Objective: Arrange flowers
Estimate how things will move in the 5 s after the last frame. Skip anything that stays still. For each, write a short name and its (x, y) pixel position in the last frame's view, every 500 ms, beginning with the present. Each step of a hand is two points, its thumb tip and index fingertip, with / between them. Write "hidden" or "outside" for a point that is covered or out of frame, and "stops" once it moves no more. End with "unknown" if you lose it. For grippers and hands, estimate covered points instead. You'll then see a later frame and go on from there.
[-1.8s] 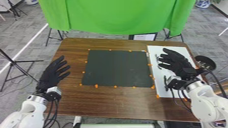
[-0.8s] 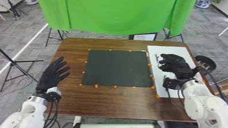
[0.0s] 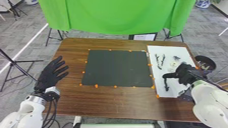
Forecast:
single leafy green stem: (166, 83) (166, 83) (166, 83) (166, 83) (166, 84) (165, 77) (163, 77) (162, 79) (160, 82) stops
right hand: (163, 76)/(176, 71) (162, 82)/(174, 76) (160, 87)/(171, 82) (162, 88)/(167, 83) (162, 87)/(165, 84) (161, 79)/(166, 76) (158, 79)/(164, 77) (155, 82)/(160, 81) (152, 84)/(157, 86) (153, 84)/(157, 85) (154, 83)/(158, 83)

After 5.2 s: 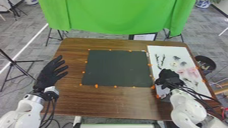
single leafy green stem: (158, 80) (144, 72) (122, 70) (105, 74) (97, 75) (92, 77) (93, 78) (97, 77) (98, 77) stops
left hand: (68, 73)/(68, 66) (64, 71)/(65, 65) (56, 70)/(57, 63) (54, 70)/(55, 64) (58, 70)/(59, 64) (61, 70)/(62, 64) (61, 71)/(62, 64) (61, 71)/(61, 65) stops
right hand: (155, 83)/(158, 81) (141, 75)/(144, 73) (120, 74)/(122, 70) (104, 78)/(104, 74) (97, 80)/(97, 75) (91, 82)/(91, 77) (92, 82)/(91, 77) (96, 82)/(95, 76) (97, 82)/(97, 76) (97, 82)/(97, 76) (97, 77)/(98, 71)

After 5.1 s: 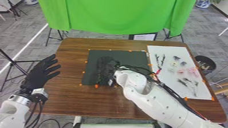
three-branched green sprig: (189, 86) hidden (189, 86) (189, 86) (189, 86) (189, 86) (189, 86) (189, 86) (187, 81) (174, 70) (151, 60)
left hand: (59, 73)/(60, 66) (58, 75)/(59, 68) (57, 75)/(57, 69) (57, 76)/(57, 69) (57, 76)/(57, 70) stops
right hand: (97, 74)/(98, 68) (117, 60)/(123, 54) (164, 57)/(171, 49) (191, 68)/(196, 59) (191, 79)/(201, 71) (189, 86)/(199, 79) (188, 88)/(196, 83) (188, 89)/(192, 86) (186, 83)/(190, 81) (174, 71)/(177, 68) (149, 62)/(152, 58)

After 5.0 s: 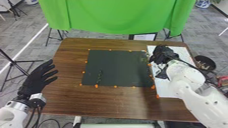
three-branched green sprig: (151, 60) (130, 73) (124, 75) (119, 76) (116, 76) (113, 76) (113, 76) stops
left hand: (57, 78)/(58, 71) (59, 78)/(59, 71) (60, 77)/(61, 70) (62, 76)/(62, 70) (63, 76)/(64, 69) (65, 75)/(66, 69) (65, 75)/(65, 69) (64, 75)/(65, 69) (64, 76)/(64, 69) (62, 77)/(63, 71) (61, 78)/(62, 71)
right hand: (149, 62)/(152, 58) (131, 73)/(132, 69) (126, 78)/(126, 74) (121, 78)/(121, 74) (117, 79)/(117, 75) (114, 80)/(114, 76) (115, 79)/(115, 75) (115, 79)/(117, 74) (112, 73)/(119, 69) (126, 66)/(135, 61) (146, 60)/(155, 55)

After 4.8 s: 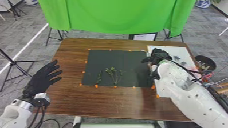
V-shaped dark green sprig: hidden (160, 62) (160, 62) (160, 62) (160, 62) (160, 62) (160, 62) (160, 62) (153, 54) (138, 71) (139, 74)
right hand: (141, 62)/(150, 57) (154, 57)/(162, 53) (154, 60)/(161, 55) (154, 59)/(161, 55) (153, 59)/(160, 54) (154, 60)/(159, 55) (155, 61)/(158, 57) (156, 62)/(158, 59) (149, 55)/(152, 53) (135, 68)/(139, 66) (139, 66)/(143, 65)

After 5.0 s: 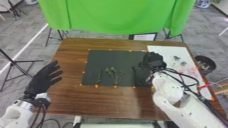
V-shaped dark green sprig: (139, 74) (139, 74) (139, 75) (136, 76) (133, 76) stops
right hand: (139, 66)/(143, 65) (139, 70)/(143, 68) (139, 74)/(143, 72) (136, 75)/(140, 73) (133, 75)/(138, 72) (133, 73)/(139, 70) (138, 69)/(146, 65) (159, 61)/(165, 53) (167, 66)/(175, 67) (168, 72)/(176, 74) (169, 70)/(175, 74)

